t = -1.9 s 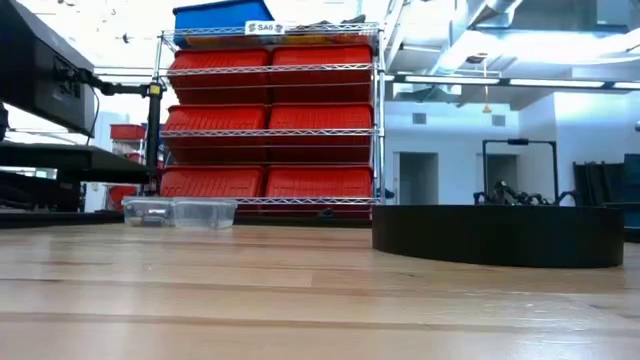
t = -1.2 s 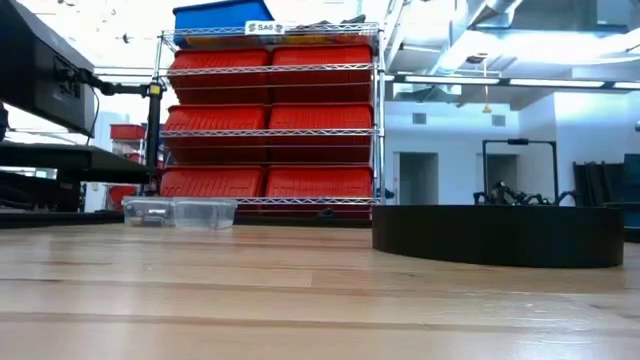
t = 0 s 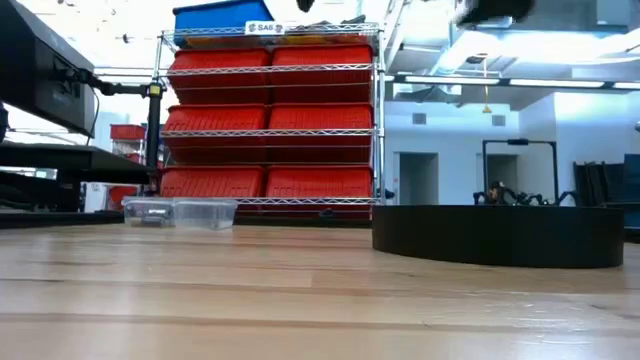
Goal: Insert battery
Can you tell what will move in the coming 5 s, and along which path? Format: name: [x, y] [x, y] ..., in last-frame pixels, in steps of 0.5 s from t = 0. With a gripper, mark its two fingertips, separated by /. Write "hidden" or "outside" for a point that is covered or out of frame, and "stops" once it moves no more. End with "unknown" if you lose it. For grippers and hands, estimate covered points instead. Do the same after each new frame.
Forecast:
copper and black battery: hidden [358, 50] [440, 138] [491, 174] [476, 198] hidden hidden hidden [468, 205] [471, 206] hidden
left gripper: outside [355, 52]/[359, 48] [438, 137]/[441, 133] [488, 173]/[491, 169] [474, 197]/[477, 193] [486, 209]/[488, 205] [492, 212]/[487, 210] [496, 211]/[482, 212] [431, 159]/[441, 152] [447, 190]/[453, 186] [459, 205]/[464, 202]
right gripper: [457, 25]/[461, 22] [549, 144]/[546, 123] [596, 204]/[590, 191] [596, 211]/[587, 200] [596, 214]/[588, 206] [595, 215]/[587, 207] [596, 215]/[588, 207] [598, 215]/[590, 207] [598, 215]/[590, 207] [571, 214]/[564, 207] [559, 214]/[553, 208]

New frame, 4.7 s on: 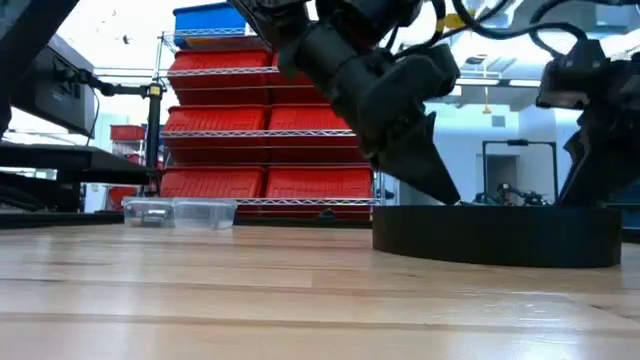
black round wall clock: [496, 235] [489, 235] [481, 235] [491, 235] [491, 235] [491, 235] [512, 234] [515, 195] [471, 156] [419, 160] [397, 146]
left gripper: [453, 203]/[458, 200] [463, 206]/[467, 203] [474, 210]/[477, 207] [435, 128]/[439, 124] [366, 75]/[370, 72] [325, 56]/[329, 53] [317, 57]/[321, 55] [320, 52]/[324, 50] [319, 24]/[322, 22] [309, 19]/[312, 17] [314, 17]/[318, 14]
right gripper: [560, 213]/[554, 207] [559, 214]/[553, 208] [557, 216]/[551, 210] [558, 212]/[552, 207] [560, 172]/[538, 136] [569, 194]/[526, 126] [575, 231]/[514, 140] [547, 167]/[512, 115] [457, 75]/[470, 68] [405, 77]/[415, 94] [403, 49]/[417, 72]

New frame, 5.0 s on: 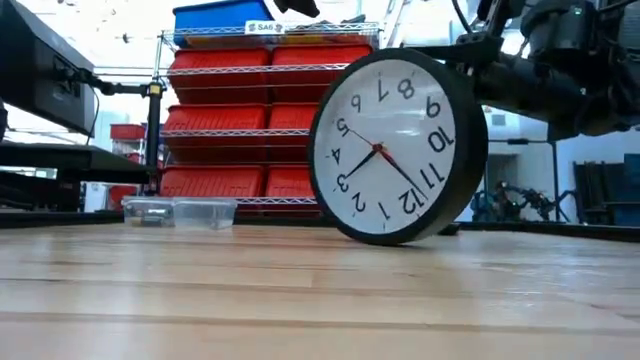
black round wall clock: [397, 146] [397, 146] [396, 146] [396, 138] [404, 114] [414, 149] [419, 180] [406, 197] [399, 211] stops
left gripper: [314, 17]/[318, 14] [345, 63]/[353, 66] [348, 101]/[372, 92] [350, 95]/[371, 89] [353, 76]/[367, 78] [365, 114]/[359, 132] [376, 148]/[355, 180] [381, 167]/[358, 201] [374, 191]/[343, 232] [369, 190]/[336, 236] [367, 186]/[333, 234]
right gripper: [403, 49]/[417, 72] [403, 49]/[417, 72] [403, 49]/[417, 72] [407, 40]/[419, 64] [423, 10]/[431, 40] [432, 47]/[435, 74] [440, 78]/[439, 103] [442, 81]/[440, 107] [442, 84]/[442, 109] [443, 93]/[445, 119] [444, 97]/[447, 123]

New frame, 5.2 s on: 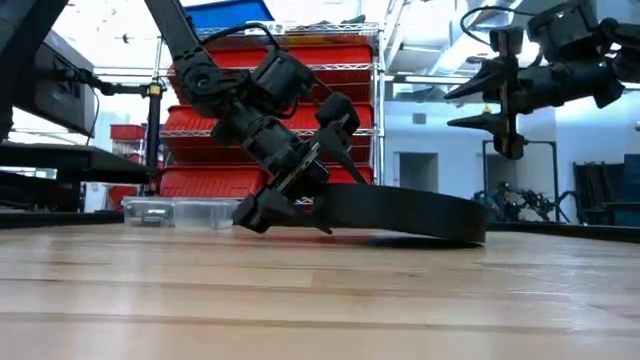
black round wall clock: [400, 213] [396, 227] stops
left gripper: [367, 185]/[332, 233] [360, 194]/[319, 239] [330, 46]/[313, 90] [302, 10]/[299, 21] [290, 17]/[289, 19] [288, 7]/[287, 8] [272, 0]/[271, 0] [251, 25]/[250, 26] [220, 66]/[218, 69] [180, 97]/[178, 100] [156, 117]/[154, 120]
right gripper: [444, 97]/[447, 123] [444, 97]/[447, 123] [450, 34]/[441, 62] [455, 59]/[453, 68] [493, 56]/[493, 60] [493, 81]/[493, 85] [501, 101]/[501, 104] [506, 101]/[506, 104] stops

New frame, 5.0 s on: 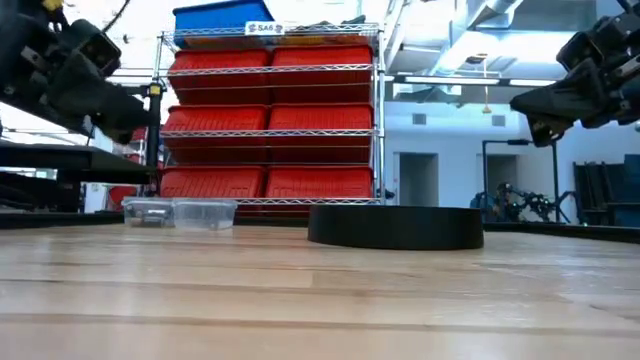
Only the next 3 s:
left gripper: [156, 117]/[154, 120] [163, 102]/[161, 106] stops

